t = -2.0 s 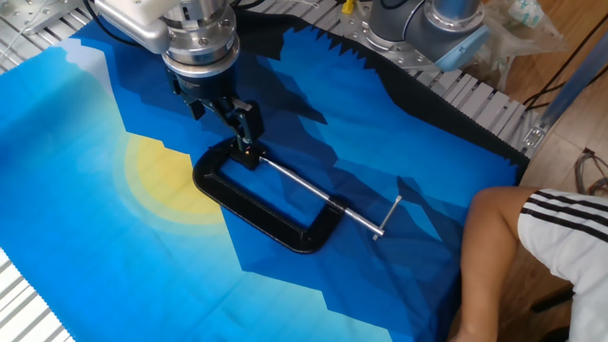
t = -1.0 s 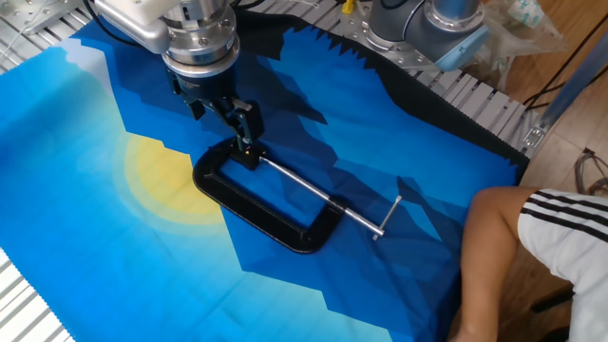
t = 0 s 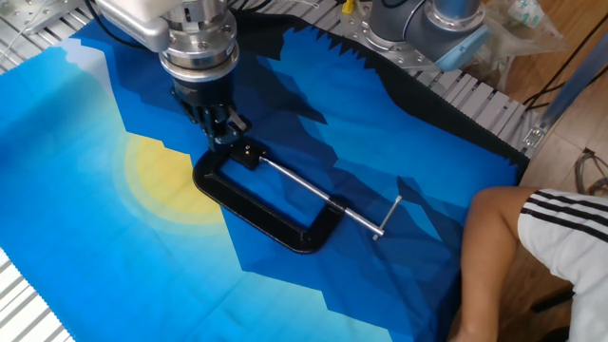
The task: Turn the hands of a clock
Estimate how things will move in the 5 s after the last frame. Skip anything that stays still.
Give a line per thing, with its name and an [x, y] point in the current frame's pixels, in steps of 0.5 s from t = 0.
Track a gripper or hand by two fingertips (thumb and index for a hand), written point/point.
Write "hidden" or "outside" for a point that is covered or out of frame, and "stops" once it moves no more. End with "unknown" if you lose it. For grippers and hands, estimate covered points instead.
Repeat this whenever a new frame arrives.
black C-clamp: [281, 199] [281, 199] [281, 199] [279, 199] [269, 211] [257, 230] [255, 233] [257, 232] [267, 227] [276, 219] [282, 219]
black clock mechanism: [248, 154] [248, 154] [248, 154] [247, 154] [238, 164] [222, 184] [221, 184] [223, 184] [232, 179] [240, 172] [249, 171]
black clock hand: [269, 156] [269, 156] [269, 156] [268, 157] [259, 167] [243, 186] [242, 187] [244, 187] [253, 183] [261, 176] [269, 175]
human hand on the right: outside outside [412, 259]/[410, 245] [377, 244]/[378, 231] [360, 255]/[362, 242] [352, 270]/[355, 257] [351, 274]/[356, 260] [367, 284]/[337, 271] [374, 281]/[346, 265] [383, 270]/[356, 256] [389, 271]/[362, 256]
gripper: [220, 142]/[219, 141] [222, 142]/[221, 142] [236, 138]/[236, 137] [254, 134]/[254, 134] [252, 134]/[251, 134] [249, 134]/[249, 134] [257, 126]/[256, 126] [269, 130]/[269, 130] [272, 136]/[271, 136] [277, 131]/[276, 130] [282, 158]/[282, 157]

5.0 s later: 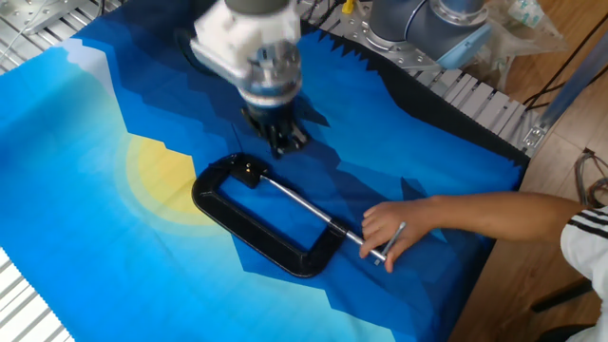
human hand on the right: [389, 271]/[362, 256] [390, 263]/[366, 254] [384, 261]/[376, 251] stops
gripper: [280, 149]/[280, 149] [285, 171]/[284, 171] [289, 175]/[288, 175] [294, 173]/[293, 172] [293, 175]/[293, 175] [291, 178]/[290, 178] [286, 183]/[286, 182] [280, 186]/[280, 185] [285, 182]/[284, 181] stops

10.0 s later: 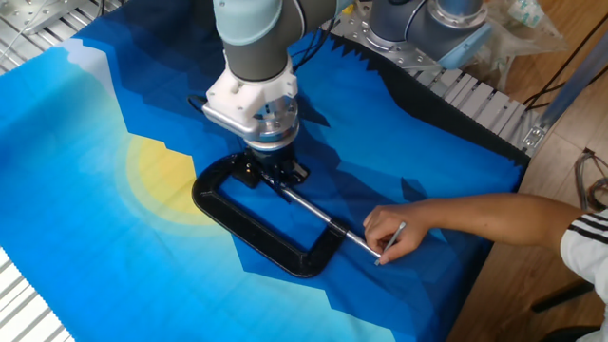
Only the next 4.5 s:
black clock hand: [266, 181] [263, 184] [258, 187] [250, 188] [244, 187] [238, 186] [235, 184] stops
human hand on the left: outside [329, 236]/[313, 236] [284, 213]/[272, 213] [255, 210]/[242, 211] [240, 211]/[229, 210] [230, 207]/[219, 206] [222, 204]/[211, 203] [218, 202]/[205, 200] outside outside
gripper: [283, 186]/[283, 186] [281, 193]/[281, 193] [274, 196]/[274, 196] [262, 195]/[262, 195] [252, 193]/[252, 193] [242, 191]/[241, 191] [234, 187]/[233, 187] [232, 186]/[231, 185] [232, 180]/[231, 180] [229, 143]/[228, 143]

